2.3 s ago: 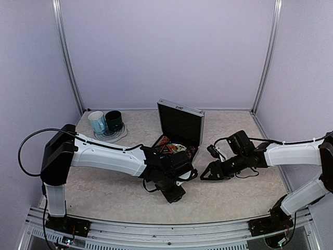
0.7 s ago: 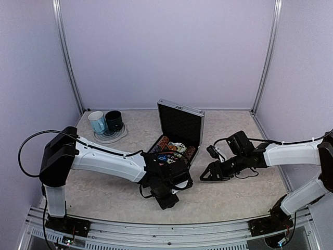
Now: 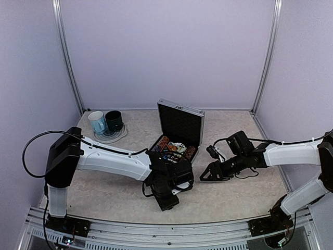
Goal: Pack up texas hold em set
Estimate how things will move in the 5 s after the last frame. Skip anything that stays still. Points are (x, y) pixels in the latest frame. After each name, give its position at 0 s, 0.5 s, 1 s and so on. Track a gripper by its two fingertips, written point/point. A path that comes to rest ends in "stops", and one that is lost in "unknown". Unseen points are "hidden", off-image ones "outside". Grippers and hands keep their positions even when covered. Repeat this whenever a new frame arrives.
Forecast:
robot's left gripper: (165, 199)/(170, 209) (166, 200)/(171, 209) (167, 200)/(171, 208) (169, 197)/(173, 204) (171, 189)/(176, 197) (170, 183)/(182, 200) (148, 168)/(165, 180) (149, 167)/(166, 179) (149, 167)/(166, 179) (149, 166)/(166, 178) (147, 164)/(165, 174)
robot's right gripper: (200, 179)/(208, 179) (200, 179)/(208, 179) (200, 179)/(208, 179) (200, 179)/(208, 179) (199, 180)/(207, 180) (199, 192)/(210, 188) (197, 210)/(209, 200) (196, 212)/(205, 202) (197, 211)/(203, 205) (198, 208)/(202, 202) (196, 206)/(204, 196)

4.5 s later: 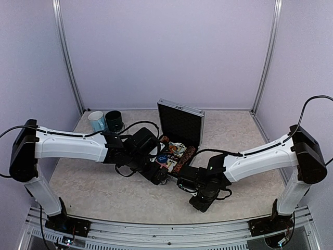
robot's left gripper: (149, 166)/(166, 178) (147, 164)/(165, 174) (148, 164)/(165, 175) (148, 165)/(165, 175) (148, 165)/(165, 176) (147, 165)/(164, 175) (148, 169)/(163, 173) (154, 173)/(166, 171) (153, 171)/(166, 170) stops
robot's right gripper: (198, 208)/(202, 202) (196, 206)/(204, 196) (197, 210)/(205, 200) (200, 209)/(205, 201) (200, 208)/(205, 201) (198, 206)/(203, 199) (191, 198)/(196, 192) (185, 187)/(190, 181) (202, 166)/(216, 159) (203, 168)/(215, 161) (204, 169)/(213, 164)

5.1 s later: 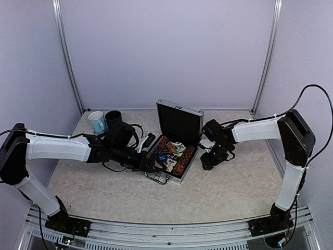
black poker chip: hidden hidden hidden hidden hidden hidden hidden hidden (196, 185) hidden (179, 200)
robot's left gripper: (152, 168)/(165, 169) (152, 168)/(166, 168) (151, 167)/(164, 167) (150, 167)/(164, 168) (151, 164)/(165, 165) (151, 164)/(165, 165) (151, 164)/(165, 165) (150, 164)/(164, 165) (149, 162)/(163, 162) (143, 159)/(157, 159) (126, 145)/(140, 143)
robot's right gripper: (203, 169)/(212, 163) (200, 166)/(206, 163) (187, 184)/(192, 180) (193, 182)/(204, 173) (195, 187)/(205, 179) (196, 186)/(203, 179) (196, 187)/(202, 180) (196, 186)/(201, 181) (196, 188)/(202, 181) (192, 192)/(197, 185) (165, 204)/(169, 197)

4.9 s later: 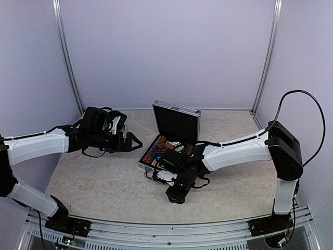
robot's left gripper: (128, 147)/(142, 145) (127, 149)/(141, 150) (166, 170)/(182, 183) (175, 191)/(185, 205) (176, 196)/(183, 208) (176, 198)/(181, 208) (177, 198)/(182, 206) (177, 198)/(181, 205) (176, 196)/(180, 204) (174, 190)/(179, 197) (178, 191)/(187, 204)
robot's right gripper: (171, 201)/(175, 195) (169, 191)/(177, 181) (202, 179)/(213, 172) (209, 172)/(220, 168) (209, 175)/(219, 170) (209, 175)/(218, 170) (209, 176)/(218, 171) stops

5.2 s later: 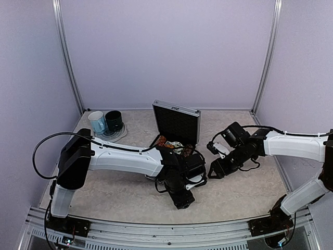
robot's left gripper: (178, 195)/(187, 208) (178, 198)/(183, 206) (160, 197)/(165, 204) (149, 195)/(157, 207) (149, 196)/(155, 204) (149, 196)/(154, 203) (150, 196)/(155, 202) (154, 191)/(160, 198) (163, 182)/(169, 189) (168, 179)/(174, 185) (170, 178)/(176, 184)
robot's right gripper: (209, 176)/(217, 173) (210, 176)/(218, 173) (209, 177)/(218, 173) (209, 179)/(217, 176) (209, 179)/(217, 176) (209, 179)/(217, 176) (208, 178)/(216, 174) (203, 175)/(211, 173) (191, 174)/(197, 174) (179, 178)/(184, 179) (173, 179)/(177, 180)

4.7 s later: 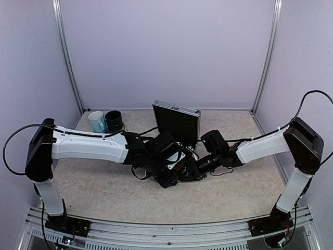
robot's left gripper: (170, 178)/(176, 184) (170, 178)/(176, 184) (169, 177)/(176, 184) (151, 163)/(168, 175) (140, 154)/(156, 159) (138, 153)/(154, 157) stops
robot's right gripper: (175, 179)/(179, 180) (172, 179)/(174, 180) (171, 180)/(172, 180) (175, 168)/(176, 167) (171, 165)/(171, 165) (173, 171)/(173, 171) (173, 172)/(174, 172) (172, 174)/(175, 170) (173, 173)/(176, 169) (174, 170)/(174, 169) (174, 171)/(174, 171)

